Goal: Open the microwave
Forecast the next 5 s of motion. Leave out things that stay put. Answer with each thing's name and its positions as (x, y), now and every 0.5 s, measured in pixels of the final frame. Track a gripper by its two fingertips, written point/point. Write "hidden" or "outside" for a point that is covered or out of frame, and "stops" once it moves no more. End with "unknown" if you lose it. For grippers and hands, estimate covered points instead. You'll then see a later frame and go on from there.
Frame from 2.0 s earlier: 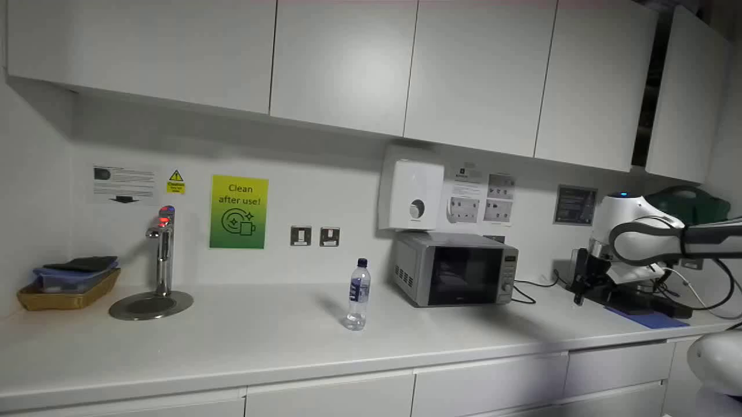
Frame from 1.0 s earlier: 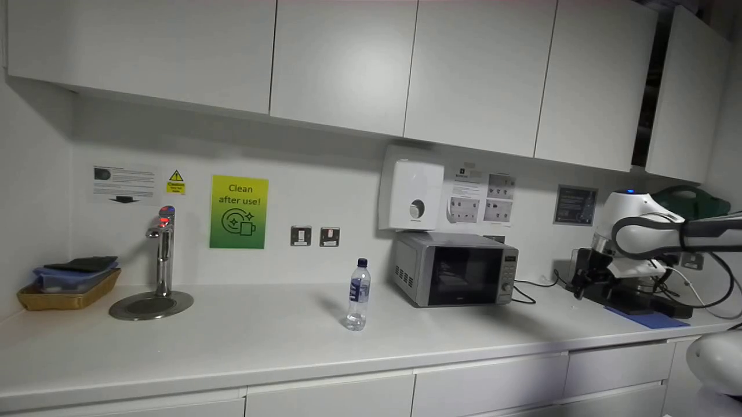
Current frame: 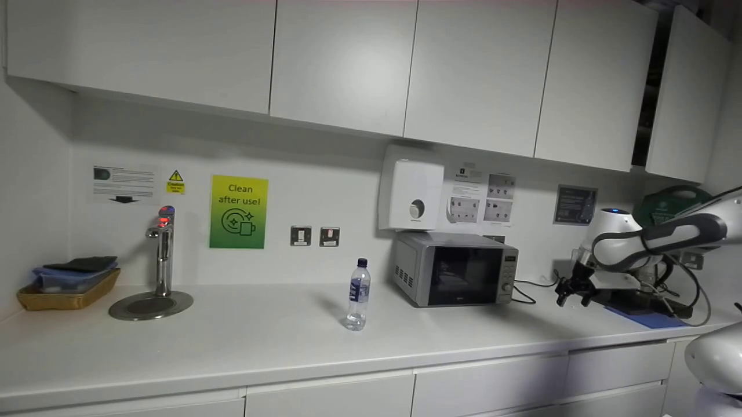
gripper: (581, 304)/(559, 304) (573, 304)/(553, 306) (564, 302)/(545, 305) (554, 298)/(535, 301) (550, 300)/(532, 303) (549, 299)/(531, 302) (549, 299)/(531, 302) (560, 295)/(542, 298) (572, 288)/(554, 292) (551, 289)/(534, 292) (545, 290)/(536, 291)

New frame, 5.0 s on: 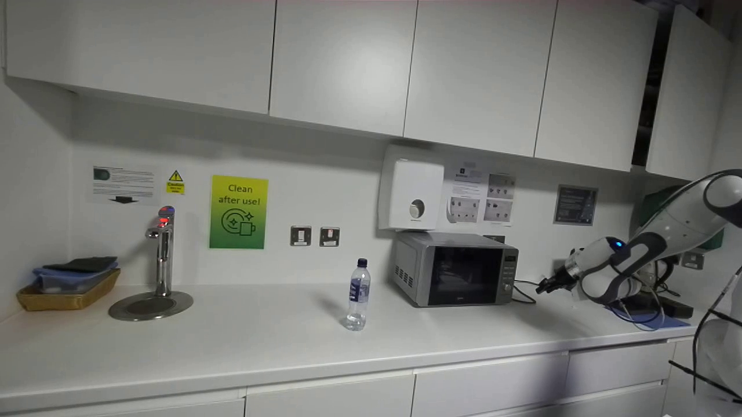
gripper: (545, 290)/(536, 291) (538, 289)/(538, 289) (534, 293)/(534, 293) (528, 294)/(528, 294) (520, 297)/(520, 297) (511, 300)/(511, 300) stops

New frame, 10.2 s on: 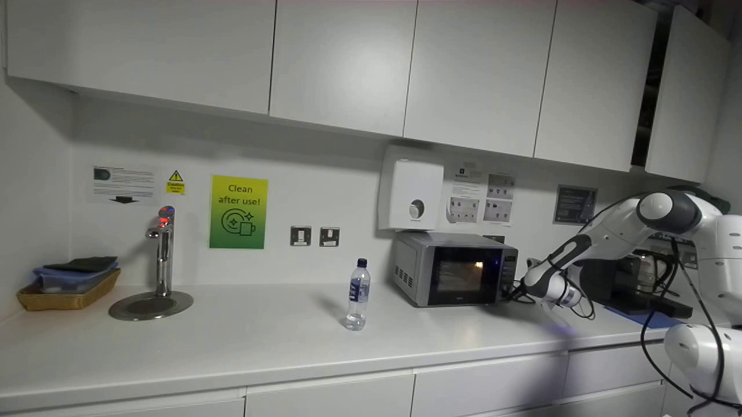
gripper: (507, 299)/(507, 299) (507, 299)/(507, 299) (506, 299)/(506, 299) (505, 299)/(505, 299) (505, 299)/(505, 299) (505, 299)/(505, 299) (505, 299)/(505, 299) (504, 299)/(504, 299) (500, 299)/(500, 299) (501, 290)/(501, 290) (504, 279)/(504, 279)

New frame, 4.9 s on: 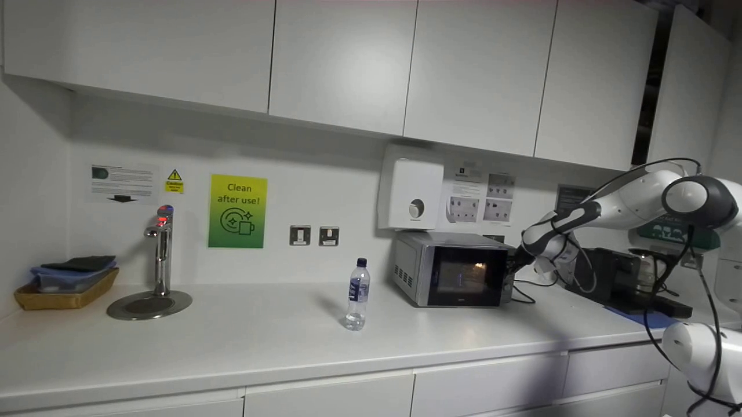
gripper: (503, 279)/(503, 279) (513, 284)/(513, 284) (515, 279)/(515, 279) (515, 271)/(515, 271) (519, 260)/(519, 260) (516, 252)/(516, 252) (503, 243)/(503, 243) (500, 246)/(500, 246) (500, 251)/(500, 251) (499, 255)/(499, 255) (498, 258)/(498, 258)

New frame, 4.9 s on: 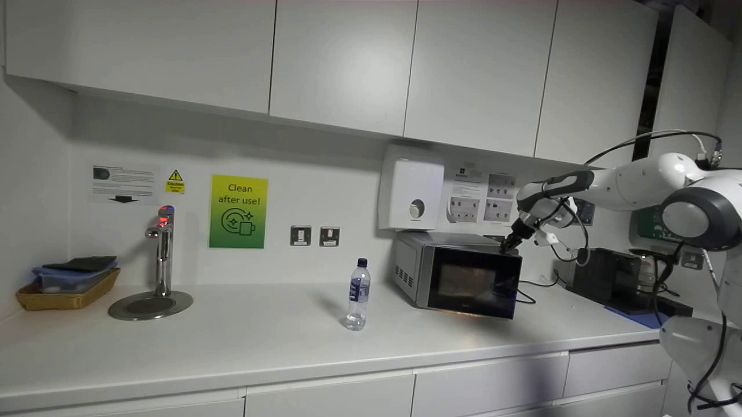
microwave door: (475, 283) (476, 284) (478, 287) (476, 290) (474, 294) (468, 296) (461, 299) (456, 300) (452, 300) (447, 300) (443, 300)
gripper: (498, 258)/(498, 258) (498, 260)/(498, 260) (496, 262)/(496, 262) (493, 265)/(493, 265) (487, 269)/(487, 269) (480, 274)/(480, 274) (468, 269)/(468, 269) (463, 268)/(463, 268) (458, 268)/(458, 268) (453, 268)/(453, 267) (448, 270)/(448, 270)

